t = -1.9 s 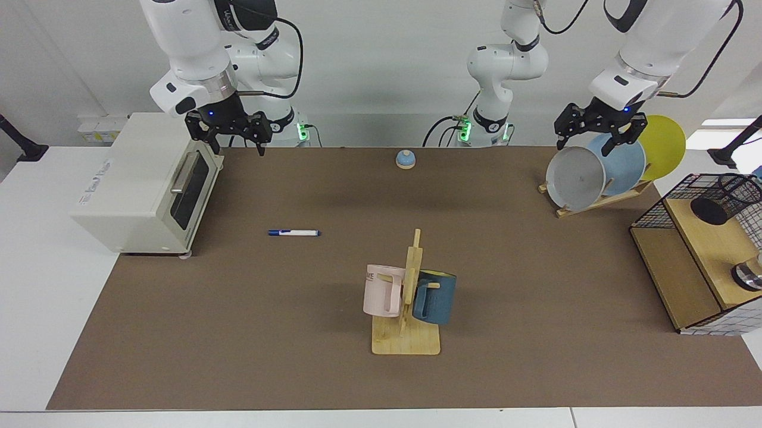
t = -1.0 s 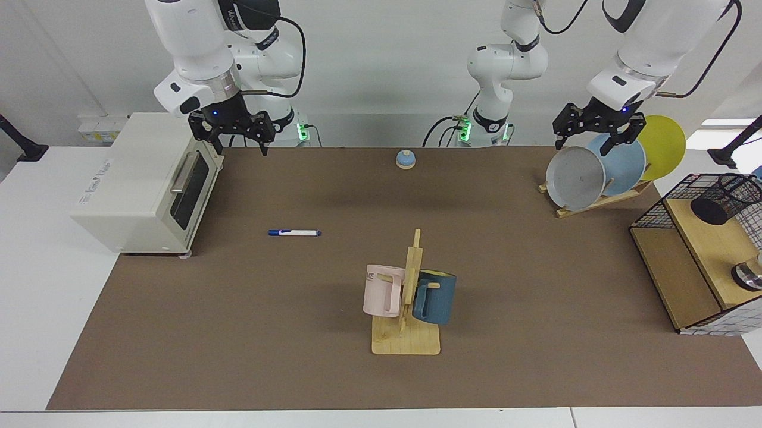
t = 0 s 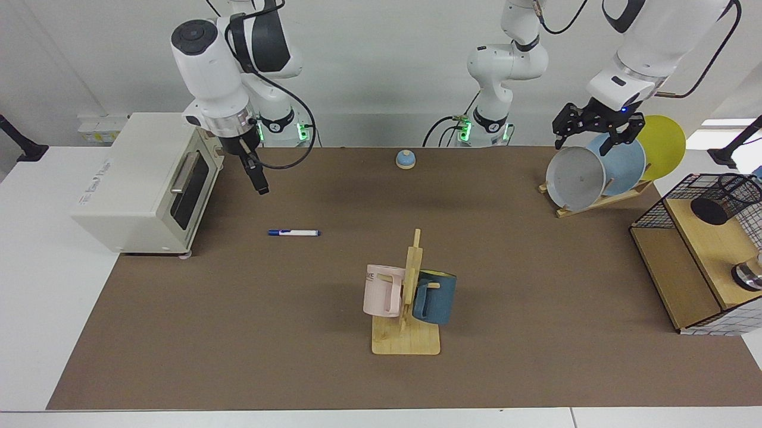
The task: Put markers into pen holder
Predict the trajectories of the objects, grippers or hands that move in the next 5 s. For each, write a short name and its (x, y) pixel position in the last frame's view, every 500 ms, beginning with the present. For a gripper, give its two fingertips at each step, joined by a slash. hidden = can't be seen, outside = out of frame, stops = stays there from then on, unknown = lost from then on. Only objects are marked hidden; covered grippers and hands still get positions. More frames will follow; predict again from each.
white marker with blue cap: (294, 233) (294, 233) (294, 233) (294, 233) (294, 233) (294, 233) (294, 233) (293, 235) (294, 233) (295, 198) (323, 152)
robot's right gripper: (254, 166)/(264, 191) (270, 194)/(272, 221) (283, 210)/(284, 236) (291, 221)/(294, 245) (291, 222)/(293, 245) (290, 225)/(292, 246) (288, 227)/(290, 246) (289, 234)/(290, 241) (290, 234)/(291, 238) (292, 199)/(293, 204) (310, 152)/(312, 156)

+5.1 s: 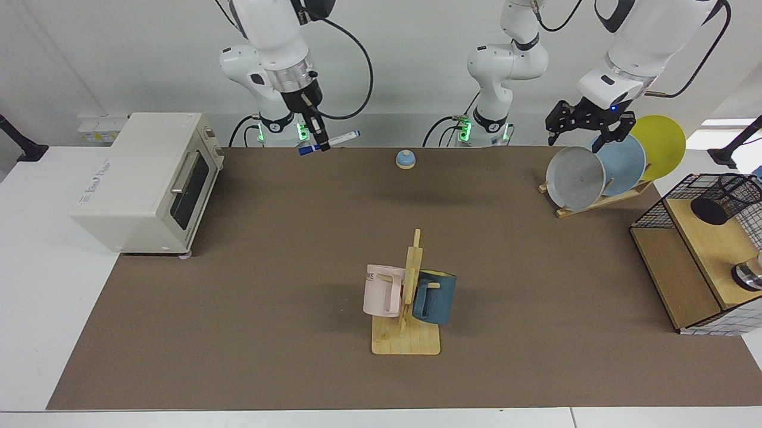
white marker with blue cap: (330, 143) (398, 123) (421, 135) (434, 144) (437, 150) (436, 153) (435, 154) (436, 156) (440, 158) (448, 162) (478, 170)
robot's left gripper: (552, 143)/(592, 149) (548, 138)/(587, 154) (526, 135)/(549, 164) (497, 141)/(512, 167) (465, 142)/(472, 159) (443, 148)/(448, 160) (442, 151)/(444, 156) (442, 151)/(445, 156) (442, 151)/(444, 157) (453, 157)/(456, 163) (473, 163)/(477, 168)
robot's right gripper: (324, 145)/(326, 149) (391, 125)/(393, 129) (418, 139)/(419, 143) (430, 145)/(431, 149) (433, 151)/(434, 156) (433, 153)/(433, 157) (431, 155)/(432, 159) (432, 155)/(432, 159) (431, 155)/(432, 160) (416, 144)/(419, 169) (341, 159)/(363, 180)

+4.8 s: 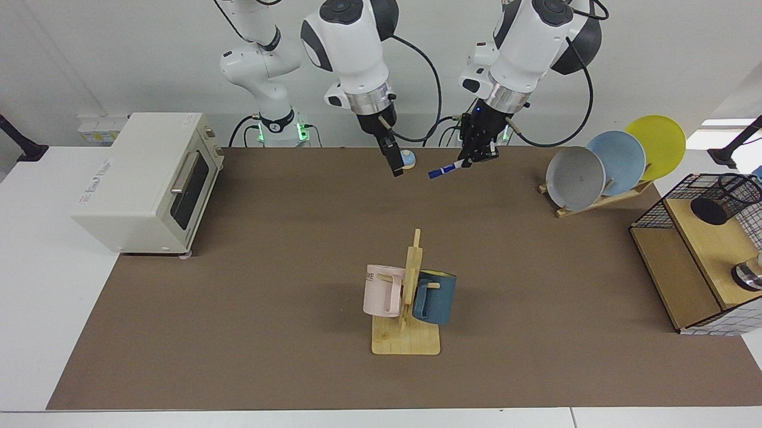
white marker with blue cap: (455, 165) (505, 175) (584, 173) (682, 154) hidden hidden hidden (760, 175) (752, 180) (741, 183) (733, 186)
robot's left gripper: (462, 160)/(465, 166) (499, 167)/(503, 172) (592, 164)/(597, 168) (696, 134)/(703, 137) outside outside outside outside outside (753, 172)/(758, 177) (740, 175)/(745, 181)
robot's right gripper: (386, 149)/(398, 174) (301, 166)/(331, 181) (265, 155)/(302, 163) (242, 157)/(282, 161) (229, 152)/(270, 156) (220, 144)/(261, 149) stops

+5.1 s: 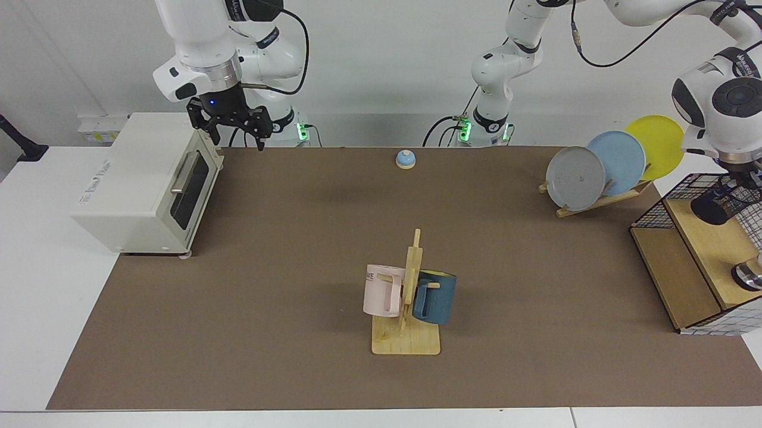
robot's left gripper: (738, 176)/(743, 182) (736, 178)/(742, 185) (738, 174)/(751, 189) (747, 172)/(759, 186) (746, 150)/outside (672, 142)/(716, 162) (606, 140)/(651, 153) (574, 137)/(617, 145) stops

